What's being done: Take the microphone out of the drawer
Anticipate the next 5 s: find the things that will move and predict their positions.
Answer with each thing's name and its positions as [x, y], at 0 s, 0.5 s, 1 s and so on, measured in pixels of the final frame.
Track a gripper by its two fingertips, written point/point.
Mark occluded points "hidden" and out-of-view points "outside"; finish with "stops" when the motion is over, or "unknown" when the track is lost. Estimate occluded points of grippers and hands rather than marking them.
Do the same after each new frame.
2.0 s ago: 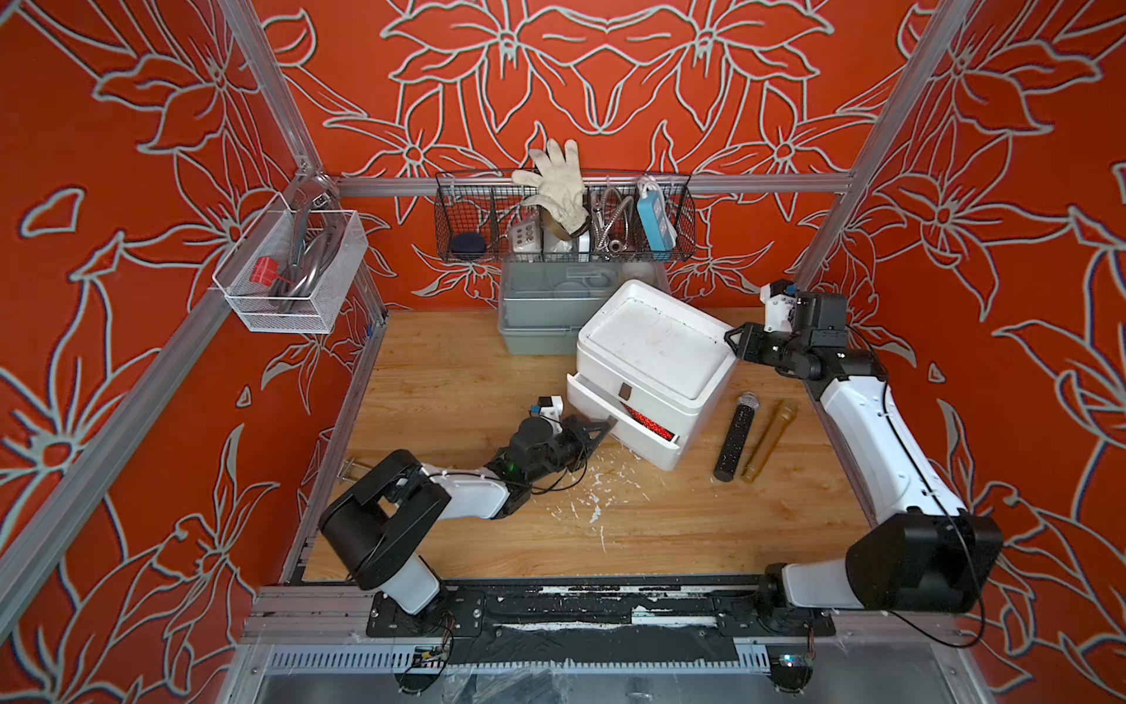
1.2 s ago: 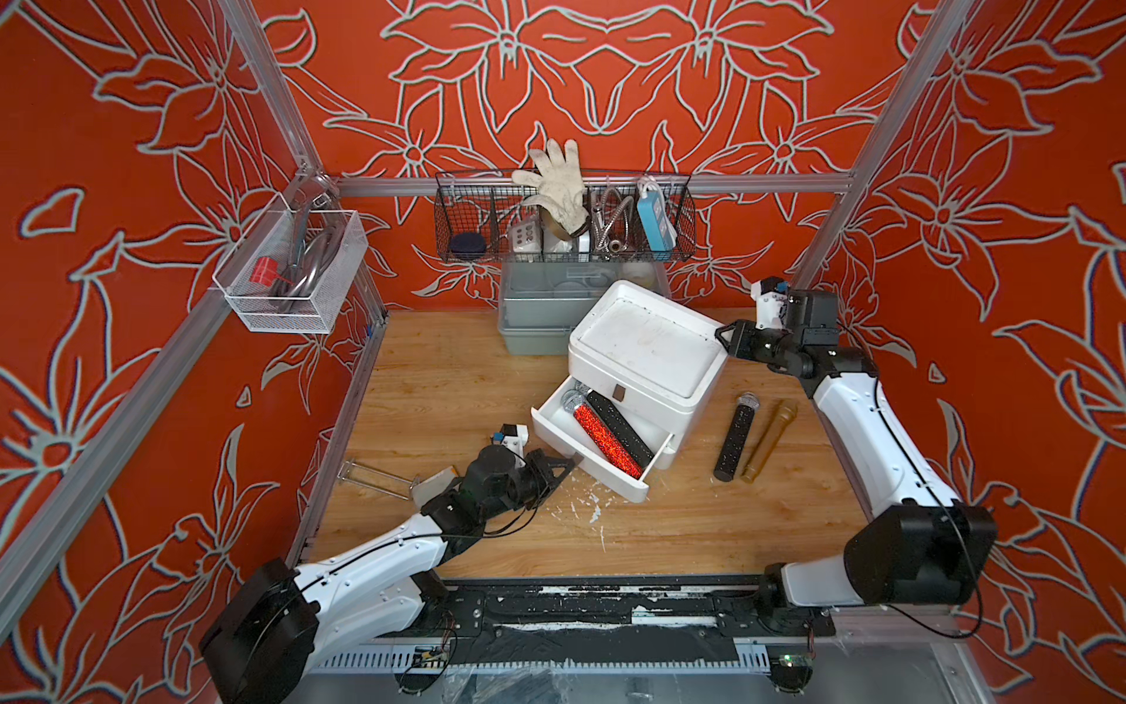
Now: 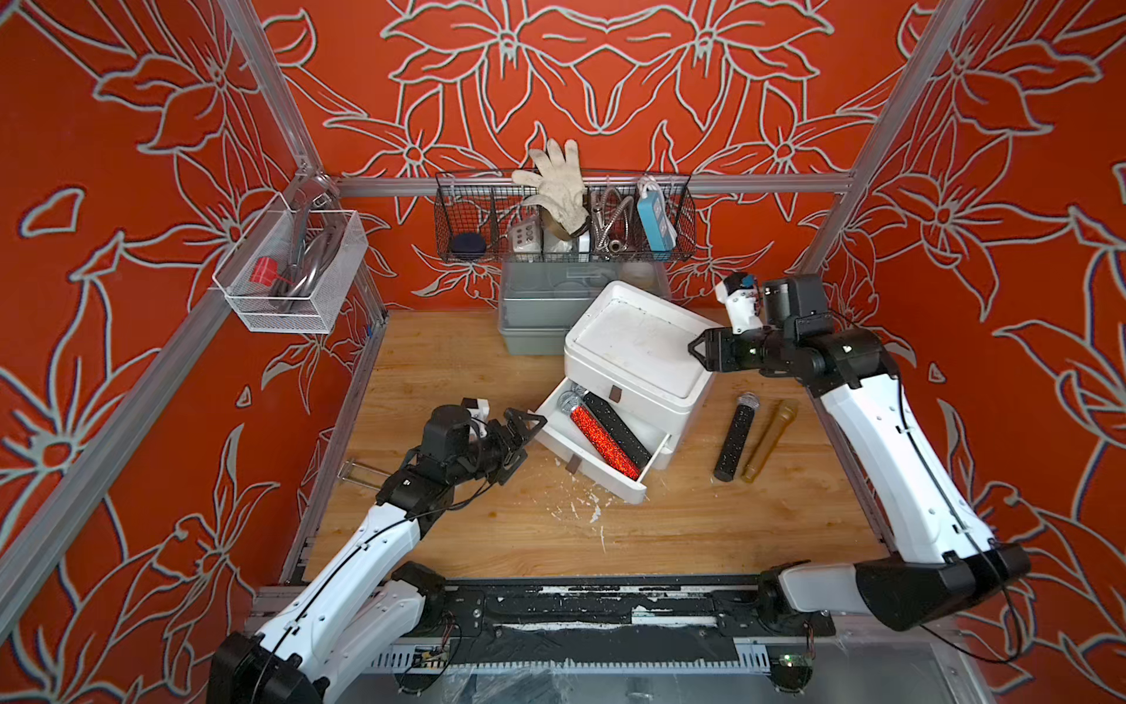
red glitter microphone: [598, 436] [598, 436] [598, 436] [598, 436] [599, 436] [601, 426] [618, 392] [699, 350] [756, 394] [745, 411] [724, 423]
left gripper: [545, 419]/[524, 456] [538, 409]/[519, 447] [533, 398]/[514, 435] [533, 405]/[514, 440] [533, 405]/[514, 440] [533, 407]/[514, 442] [534, 404]/[514, 441] [540, 395]/[519, 429] [556, 399]/[528, 429] [556, 404]/[527, 434] [554, 408]/[524, 438]
right gripper: [688, 345]/[706, 368] [628, 391]/[647, 412] [577, 428]/[595, 447] [574, 424]/[592, 437] [576, 427]/[596, 420] [580, 419]/[600, 407] [601, 385]/[621, 375] [686, 340]/[709, 341] [748, 379]/[768, 385] [739, 395]/[758, 403] [719, 407]/[738, 416]

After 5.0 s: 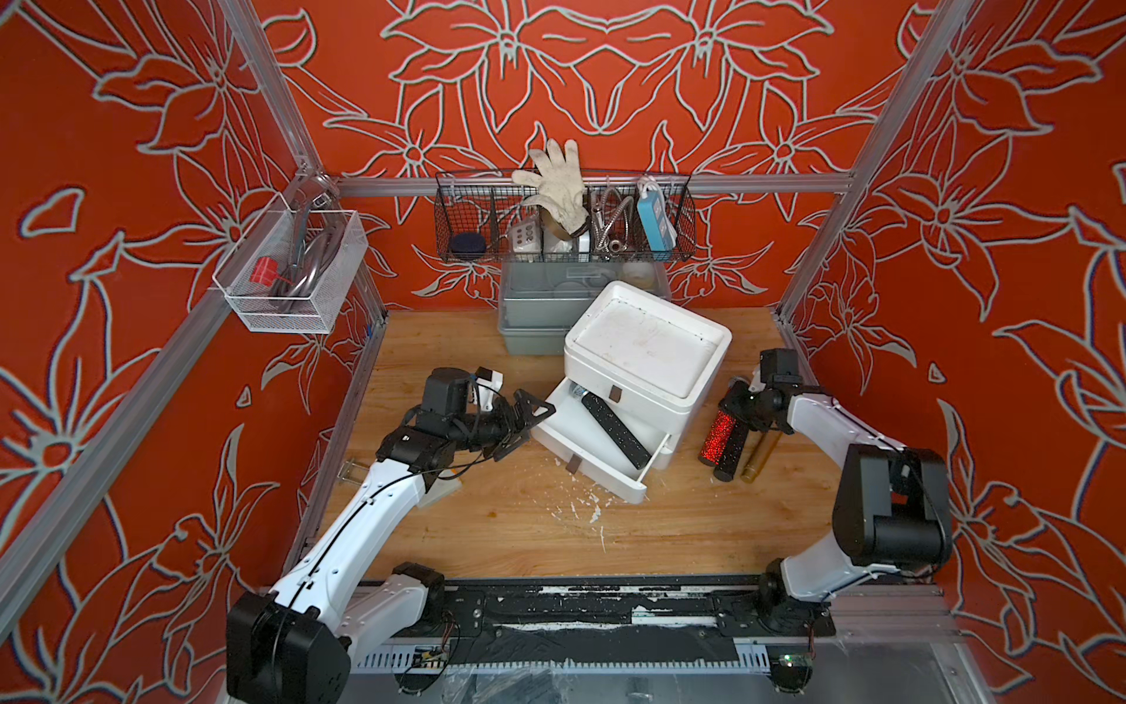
right gripper: [720, 407]/[739, 415] [711, 412]/[734, 421] [712, 403]/[735, 416] [704, 387]/[728, 407] [679, 371]/[700, 398] [652, 388]/[674, 406] [625, 414]/[647, 418] [605, 436]/[627, 429] [612, 444]/[631, 435] stops

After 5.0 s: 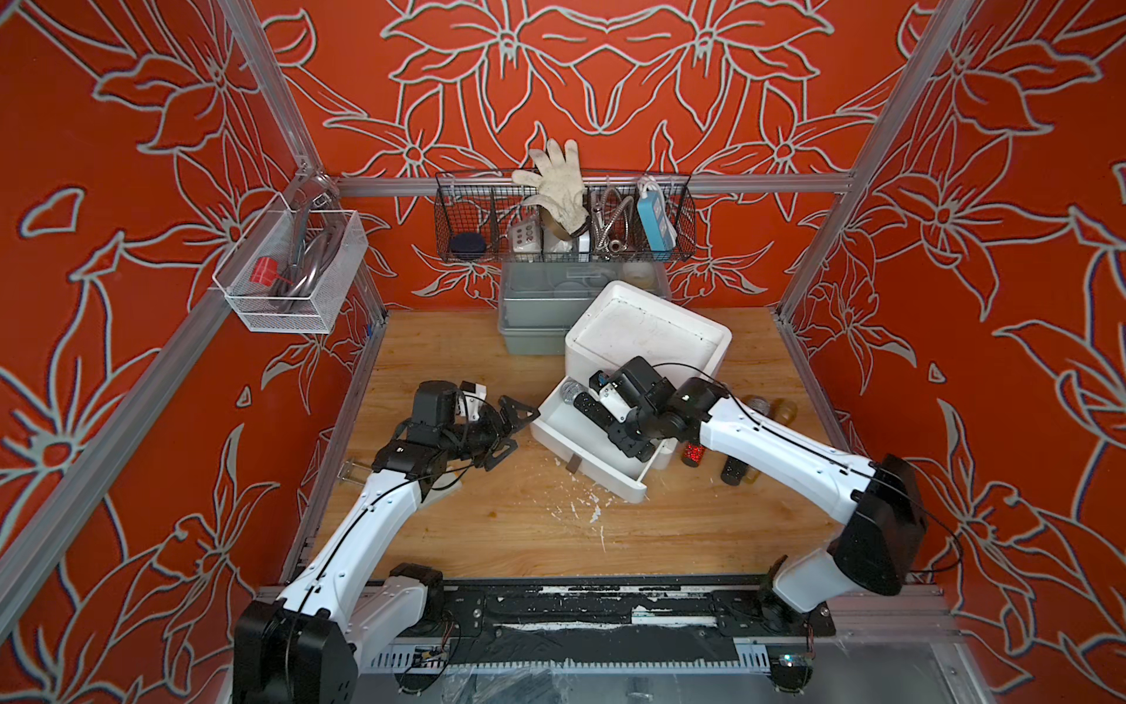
black glitter microphone: [605, 421] [623, 385] [642, 350] [749, 349] [799, 409] [796, 447] [785, 454] stops
left gripper: [538, 412]/[515, 445] [539, 410]/[516, 444] [540, 409]/[517, 442] [558, 409]/[531, 436] [566, 414]/[537, 437] [565, 416]/[536, 440] [563, 417]/[535, 442] [562, 420]/[533, 445] [556, 429]/[526, 458] [550, 447]/[523, 477] [552, 447]/[525, 474]
right gripper: [619, 445]/[639, 435] [634, 414]/[655, 404] [649, 383]/[672, 374] [738, 375]/[760, 375] [780, 420]/[802, 430] [778, 450]/[799, 463] [771, 454]/[792, 468] [760, 434]/[796, 464] [751, 379]/[774, 401] [718, 335]/[735, 358] [708, 343]/[723, 360]

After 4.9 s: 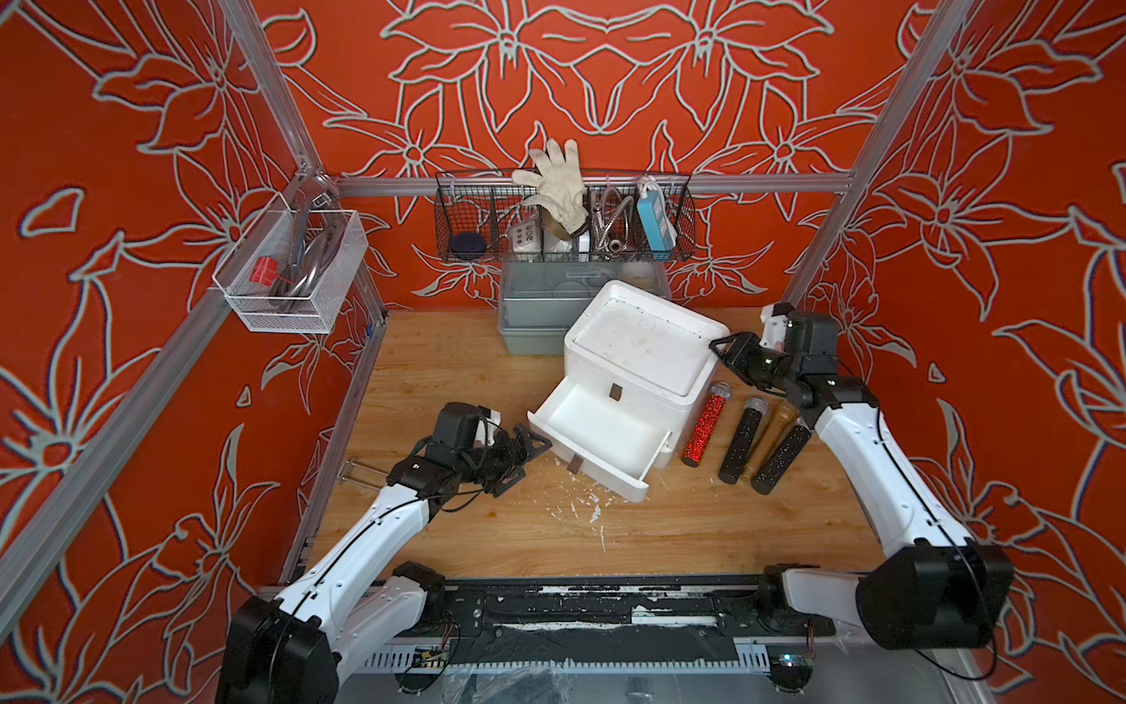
white drawer with brown handle: [602, 436] [603, 436] [639, 466] [639, 466] [639, 466] [644, 461] [644, 456] [641, 450] [640, 449] [641, 442] [642, 411]
left gripper: [552, 444]/[524, 473] [551, 456]/[528, 477] [558, 463]/[544, 477] [552, 457]/[536, 474] [571, 511]/[560, 520] [605, 497]/[596, 506] [619, 490]/[612, 499] [619, 490]/[614, 498] [625, 487]/[620, 496] [633, 469]/[631, 478] [640, 441]/[644, 451]

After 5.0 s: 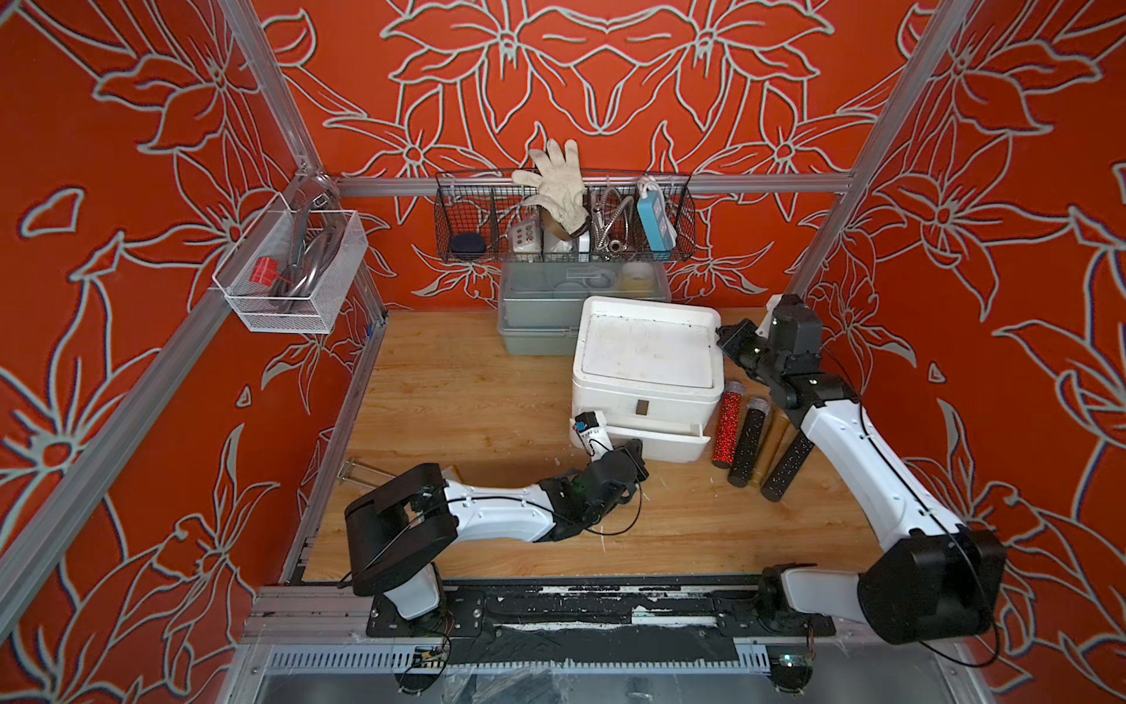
white drawer with brown handle: [642, 412] [640, 398] [639, 394] stops
left gripper: [640, 442]/[644, 452] [635, 428]/[640, 436] [630, 440]/[630, 452] [599, 396]/[593, 424] [586, 339]/[575, 365] [593, 344]/[585, 361] stops
right gripper: [716, 329]/[723, 348] [716, 329]/[723, 348] [695, 343]/[709, 361] [717, 343]/[731, 365] [703, 423]/[718, 455] [651, 464]/[668, 494] [627, 461]/[640, 492] [610, 450]/[618, 471] [621, 447]/[623, 463] stops

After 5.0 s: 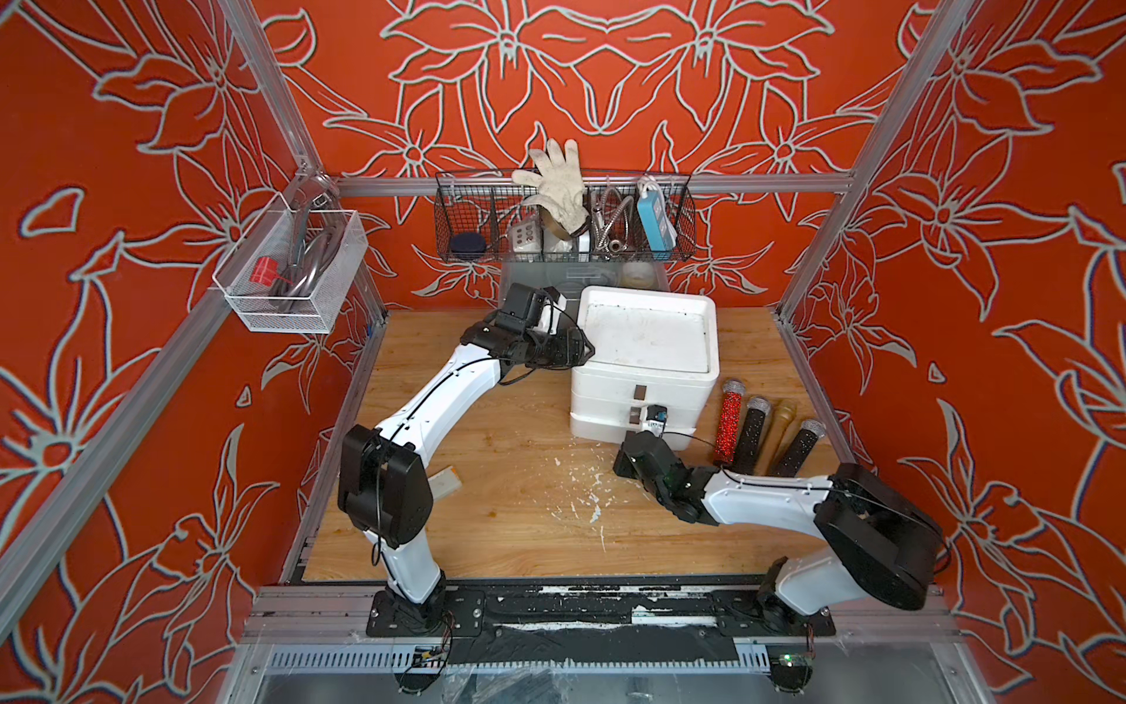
white drawer cabinet: [644, 366] [643, 363] [642, 361] [642, 361] [645, 359] [646, 359] [646, 359] [646, 359] [646, 359] [640, 360] [619, 366]
white drawer with brown handle: [640, 385] [640, 383] [639, 380] [639, 380] [642, 379] [642, 378] [642, 378] [642, 378] [642, 378] [636, 380] [614, 387]
left gripper: [595, 348]/[588, 361] [596, 348]/[589, 360] [598, 347]/[589, 359] [598, 347]/[589, 359] [597, 345]/[588, 358] [598, 345]/[589, 357] [594, 368]/[585, 381] [588, 397]/[580, 411] [591, 414]/[582, 428] [603, 397]/[592, 411] [582, 412]/[570, 424]
right gripper: [619, 449]/[619, 465] [617, 443]/[618, 458] [614, 436]/[617, 452] [607, 436]/[611, 452] [606, 432]/[611, 446] [622, 440]/[622, 458] [654, 395]/[658, 413] [688, 336]/[699, 354] [711, 283]/[727, 301] [706, 295]/[715, 313] [698, 315]/[716, 338]

